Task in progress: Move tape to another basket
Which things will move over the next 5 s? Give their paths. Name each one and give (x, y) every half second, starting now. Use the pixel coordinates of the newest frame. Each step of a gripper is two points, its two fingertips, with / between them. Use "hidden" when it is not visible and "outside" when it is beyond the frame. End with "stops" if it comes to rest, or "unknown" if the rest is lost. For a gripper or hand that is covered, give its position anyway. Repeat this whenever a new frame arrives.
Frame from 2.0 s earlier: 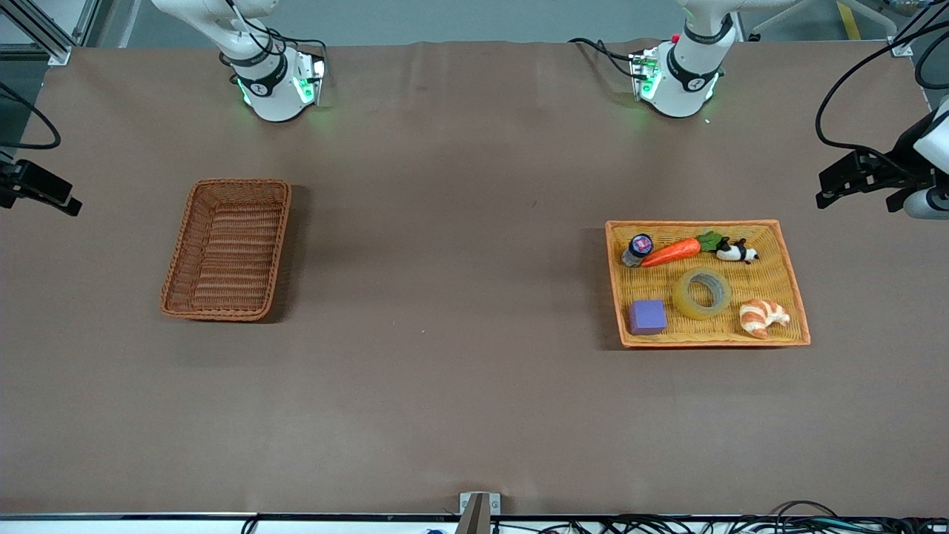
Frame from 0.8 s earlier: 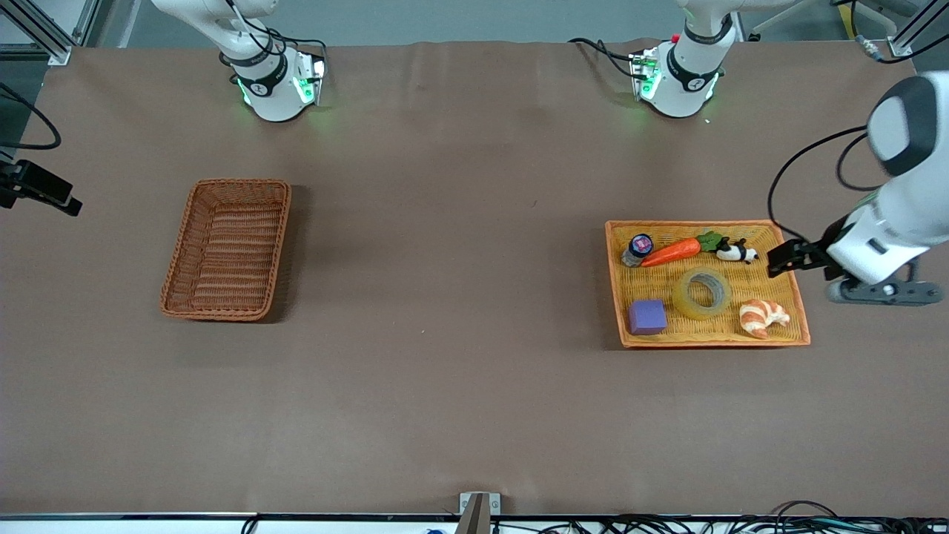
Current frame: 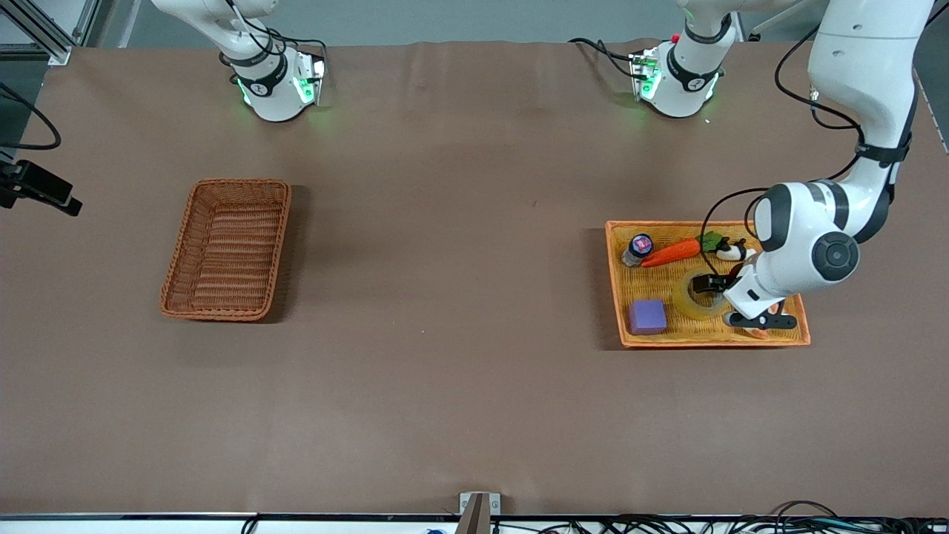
yellowish tape roll: (701, 294) (702, 294) (708, 294) (609, 278) (503, 262) (443, 263) (418, 264) stops
robot's left gripper: (698, 289)/(737, 291) (706, 293)/(728, 294) (723, 294)/(733, 294) (663, 285)/(673, 286) (523, 266)/(533, 266) (449, 261)/(458, 262) (420, 260)/(445, 264) (477, 266)/(521, 267) (582, 296)/(635, 294) (688, 281)/(746, 280) (756, 227)/(818, 235)
robot's right gripper: (15, 202)/(75, 210) (15, 202)/(75, 210) (15, 202)/(75, 209) (15, 202)/(75, 209) (14, 202)/(75, 210) (14, 202)/(75, 210) (16, 203)/(76, 210) (115, 240)/(175, 237) (272, 268)/(323, 265) (359, 274)/(401, 267) (382, 267)/(420, 259)

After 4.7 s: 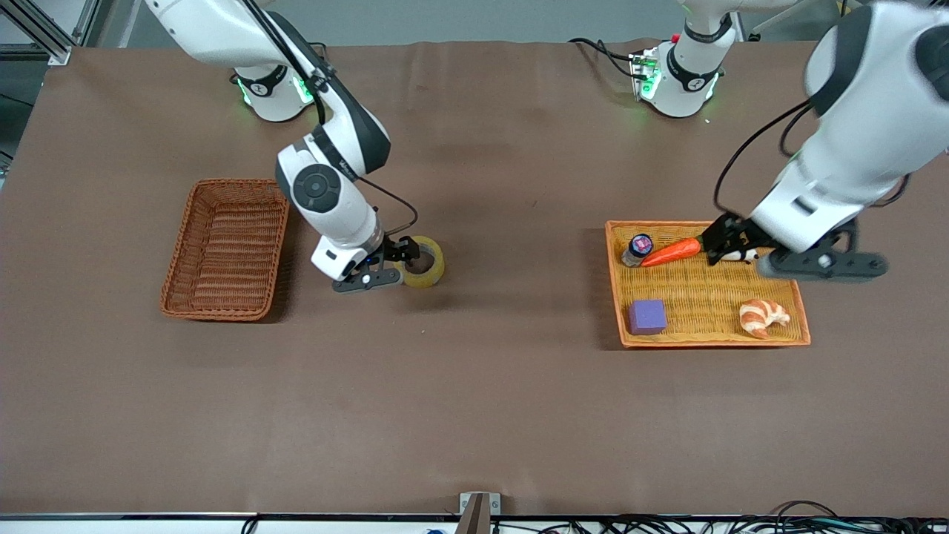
yellowish tape roll: (420, 261) (420, 261) (420, 261) (420, 263) (396, 270) (344, 265) (286, 256) (228, 246) stops
robot's left gripper: (711, 261)/(771, 264) (775, 215)/(839, 225) (782, 227)/(843, 234) (774, 230)/(834, 237) (769, 233)/(827, 237) (772, 229)/(830, 233) (775, 231)/(834, 231) stops
robot's right gripper: (368, 271)/(408, 263) (381, 269)/(419, 261) (383, 272)/(419, 265) (394, 272)/(410, 270) (380, 273)/(389, 273) (249, 268)/(260, 268) (182, 259)/(192, 258) (201, 252)/(210, 251) (203, 253)/(224, 251) (134, 261)/(179, 257) (85, 251)/(140, 255)

